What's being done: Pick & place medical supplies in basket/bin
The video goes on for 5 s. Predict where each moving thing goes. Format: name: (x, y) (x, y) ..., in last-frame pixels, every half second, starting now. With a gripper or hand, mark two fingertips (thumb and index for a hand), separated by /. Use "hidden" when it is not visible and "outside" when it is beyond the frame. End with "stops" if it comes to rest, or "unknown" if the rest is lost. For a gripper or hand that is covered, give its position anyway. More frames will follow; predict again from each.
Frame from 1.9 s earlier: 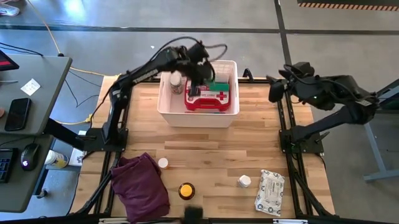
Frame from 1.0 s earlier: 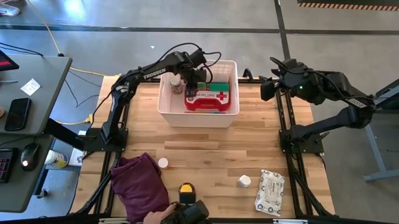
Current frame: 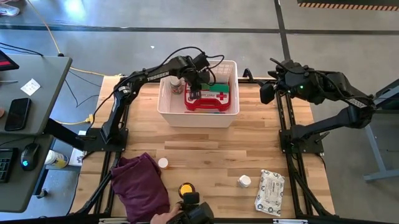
robot's left gripper: (199, 85)/(200, 89) (198, 80)/(199, 89) (200, 74)/(203, 82) (209, 76)/(213, 83) (195, 103)/(198, 109) (186, 135)/(189, 141) (164, 149)/(166, 156) (161, 158)/(162, 162) (160, 159)/(161, 161) (162, 159)/(163, 161) (163, 160)/(164, 163)
robot's right gripper: (257, 80)/(267, 73) (257, 80)/(267, 73) (256, 83)/(265, 76) (255, 114)/(263, 107) (249, 134)/(255, 124) (249, 141)/(254, 129) (249, 141)/(254, 129) (248, 139)/(254, 128) stops

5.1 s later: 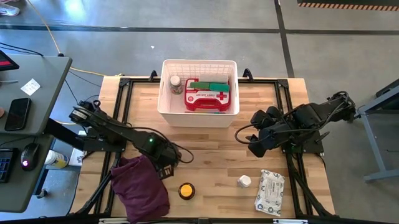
robot's left gripper: (164, 161)/(165, 164) (161, 156)/(163, 166) (162, 153)/(164, 167) (164, 154)/(166, 169) (163, 159)/(165, 171) (165, 161)/(166, 170) (165, 161)/(166, 170) (167, 161)/(168, 170) (177, 147)/(178, 157) (192, 117)/(193, 127) (179, 79)/(182, 89)

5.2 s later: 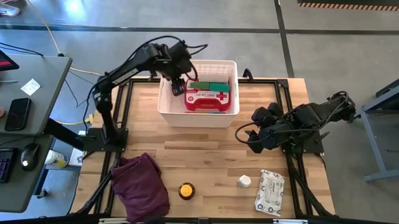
orange pill bottle with white cap: hidden hidden (177, 95) (179, 95) (179, 96) (177, 102) (176, 105) stops
human hand: outside (147, 223)/(152, 217) (149, 223)/(154, 214) (151, 223)/(157, 210) (148, 221)/(155, 205) (143, 222)/(149, 211) outside outside outside (149, 223)/(152, 219) (153, 223)/(156, 217)
robot's left gripper: (179, 75)/(182, 84) (179, 82)/(182, 89) (178, 90)/(181, 97) (183, 87)/(186, 94) (180, 84)/(183, 92) (177, 84)/(180, 92) (177, 83)/(181, 91) (180, 86)/(184, 94) (174, 91)/(177, 99) (174, 95)/(177, 108) (174, 97)/(176, 110)
robot's right gripper: (246, 131)/(253, 120) (248, 129)/(256, 118) (250, 127)/(257, 117) (250, 123)/(258, 113) (249, 115)/(257, 105) (248, 111)/(257, 102) (240, 99)/(250, 91) (225, 99)/(233, 91) (223, 101)/(230, 93) (225, 109)/(231, 100) (225, 117)/(230, 106)

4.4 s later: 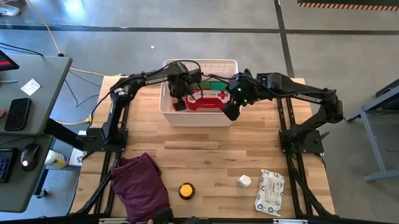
orange pill bottle with white cap: (176, 105) (177, 105) (177, 105) (178, 105) (178, 105) (178, 104) (178, 104) (181, 97) (187, 88) (193, 83) hidden
human hand: (148, 223)/(152, 220) (152, 223)/(155, 217) (156, 223)/(159, 215) (158, 223)/(161, 215) (156, 223)/(159, 217) (155, 223)/(158, 218) (156, 223)/(158, 218) (157, 223)/(160, 218) (159, 223)/(163, 217) outside outside
robot's left gripper: (173, 95)/(176, 107) (175, 95)/(177, 108) (174, 98)/(175, 111) (178, 100)/(179, 112) (177, 101)/(179, 112) (176, 100)/(179, 112) (176, 100)/(179, 111) (178, 93)/(181, 104) (188, 81)/(193, 92) (200, 79)/(207, 88) (222, 73)/(225, 73)
robot's right gripper: (225, 107)/(231, 98) (225, 115)/(230, 105) (227, 121)/(232, 110) (228, 120)/(233, 110) (228, 118)/(234, 107) (229, 108)/(236, 99) (229, 106)/(236, 97) (230, 103)/(237, 93) (230, 105)/(236, 95) (237, 91)/(244, 81) (236, 84)/(241, 72)

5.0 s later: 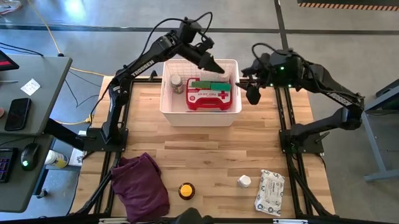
orange pill bottle with white cap: hidden hidden hidden (233, 56) (233, 56) (232, 56) (236, 58) (244, 64) (244, 73) (237, 81) (233, 84)
robot's left gripper: (222, 73)/(225, 73) (232, 60)/(230, 54) (235, 59)/(233, 52) (235, 59)/(233, 52) (235, 60)/(234, 53) (235, 60)/(234, 52) (234, 56)/(231, 49) (230, 37)/(228, 39) (230, 59)/(230, 67) (225, 69)/(227, 80) (223, 76)/(226, 87)
robot's right gripper: (236, 84)/(241, 72) (233, 74)/(239, 61) (231, 68)/(238, 55) (232, 66)/(239, 53) (232, 65)/(237, 56) (231, 65)/(236, 57) (234, 63)/(238, 56) (243, 74)/(247, 68) (244, 81)/(247, 75) (237, 89)/(241, 83) (230, 93)/(233, 87)

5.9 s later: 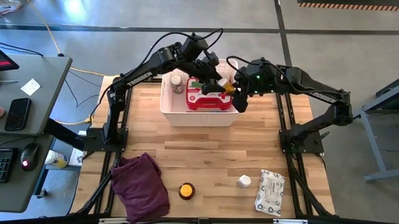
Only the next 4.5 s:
orange pill bottle with white cap: (227, 86) (228, 87) (228, 87) (229, 88) (223, 91) (193, 88) (180, 95) (179, 102) (176, 102) hidden
robot's left gripper: (223, 80)/(226, 91) (224, 80)/(227, 91) (227, 84)/(230, 93) (227, 85)/(229, 92) (223, 86)/(225, 93) (192, 78)/(195, 85) (182, 94)/(184, 99) (173, 98)/(174, 100) (176, 96)/(177, 104) (171, 97)/(169, 107)
robot's right gripper: (227, 93)/(230, 87) (228, 94)/(231, 88) (229, 94)/(232, 89) (230, 95)/(232, 89) (230, 96)/(234, 88) (239, 100)/(243, 92) (241, 99)/(245, 92) (242, 95)/(246, 88) (240, 90)/(244, 85) (240, 95)/(243, 90)

